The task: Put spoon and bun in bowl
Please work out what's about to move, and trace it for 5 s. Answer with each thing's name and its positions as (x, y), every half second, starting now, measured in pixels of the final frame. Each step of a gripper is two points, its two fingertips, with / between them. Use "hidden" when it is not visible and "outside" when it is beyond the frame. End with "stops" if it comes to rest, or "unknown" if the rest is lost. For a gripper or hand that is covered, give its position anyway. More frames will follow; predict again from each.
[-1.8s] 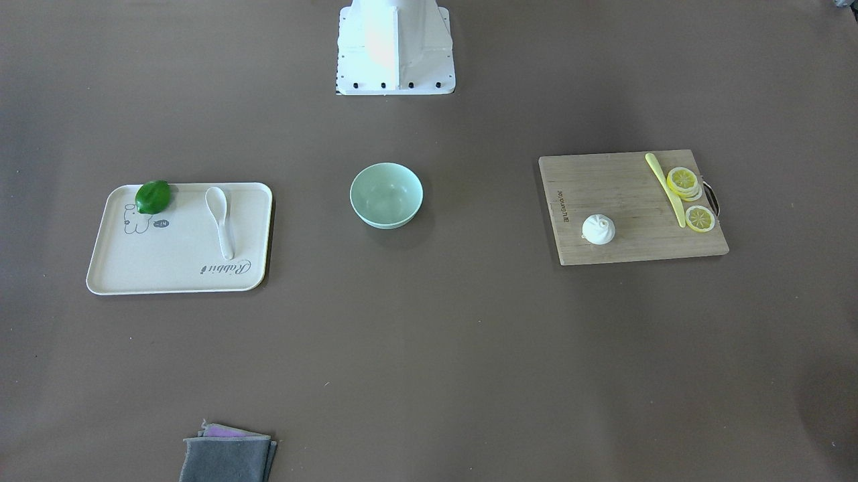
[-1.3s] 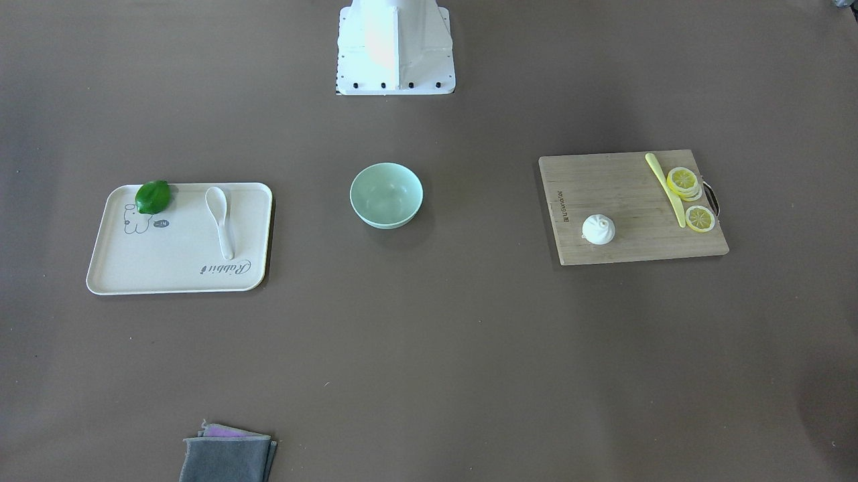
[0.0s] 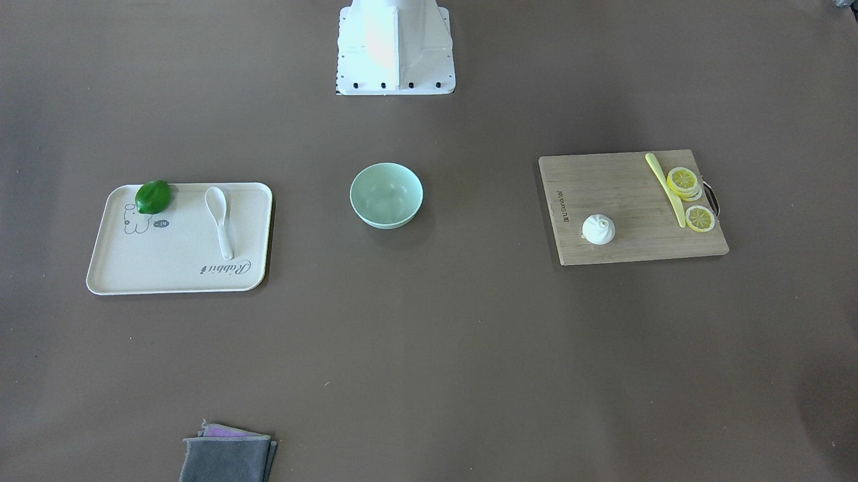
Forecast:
white ceramic spoon: (219, 220) (219, 220) (219, 220) (219, 220) (219, 220) (219, 220) (219, 220) (219, 220) (219, 220) (253, 216) (292, 212)
robot's left gripper: outside outside outside (836, 231)/(776, 210) (718, 248)/(666, 223) (661, 246)/(614, 219) (654, 247)/(607, 220) (654, 248)/(607, 220) (654, 249)/(608, 222) (654, 250)/(609, 223) (648, 255)/(604, 229)
robot's right gripper: outside outside outside outside (86, 224)/(30, 248) (191, 221)/(141, 243) (232, 219)/(187, 235) (233, 224)/(202, 234) (234, 227)/(222, 231) (238, 234)/(228, 236) (290, 234)/(279, 234)

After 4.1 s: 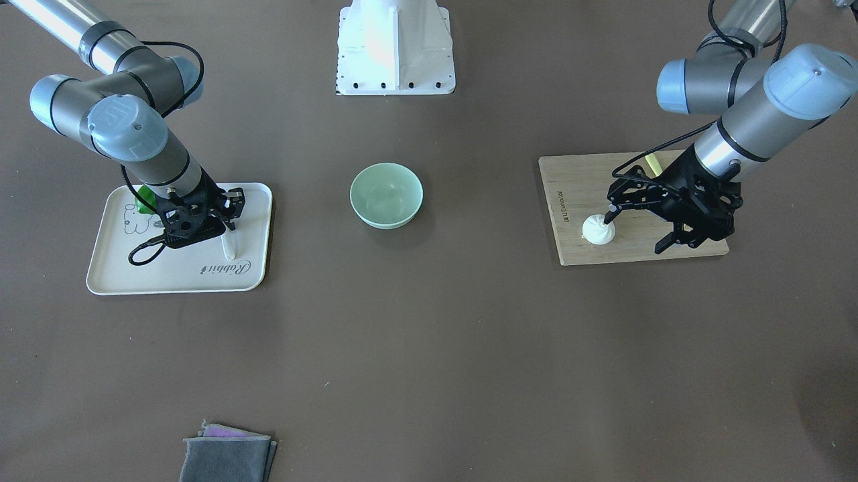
white ceramic spoon: (219, 220) (258, 215) (297, 211) (325, 206) (342, 200) (358, 193) (371, 191) (378, 194) (380, 201) (382, 208) (383, 212)
white steamed bun: (598, 229) (598, 229) (598, 229) (596, 229) (592, 228) (587, 228) (581, 227) (543, 217) (481, 200) (418, 183) (384, 177)
robot's left gripper: (654, 249)/(608, 222) (655, 250)/(609, 223) (646, 254)/(602, 229) (636, 243)/(596, 219) (622, 238)/(585, 214) (600, 231)/(585, 221) (589, 226)/(580, 221) (583, 219)/(578, 215) (536, 207)/(531, 203) (435, 177)/(430, 174) (383, 176)/(378, 173)
robot's right gripper: (234, 228)/(223, 231) (243, 235)/(233, 237) (297, 231)/(287, 232) (342, 214)/(332, 214) (355, 208)/(345, 208) (370, 201)/(360, 202) (383, 198)/(374, 199) (392, 198)/(374, 199) (372, 204)/(324, 207) (265, 209)/(214, 217) (223, 217)/(171, 226)

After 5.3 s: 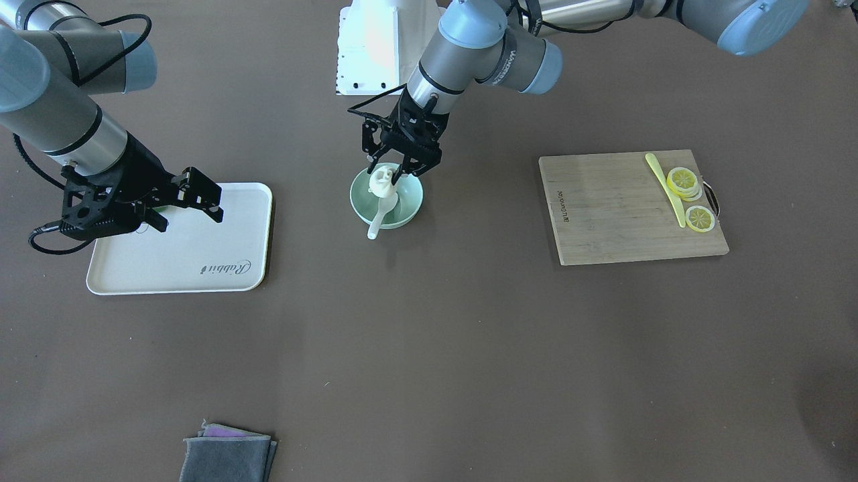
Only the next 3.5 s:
white steamed bun: (382, 182) (394, 197) (398, 204) stops
robot's left gripper: (393, 184)/(372, 174) (407, 186)/(363, 164) (494, 192)/(444, 174) (693, 218)/(636, 211) (799, 230)/(743, 227) outside outside outside
robot's right gripper: (219, 219)/(168, 227) (205, 218)/(153, 227) (98, 219)/(44, 231) outside outside outside outside outside

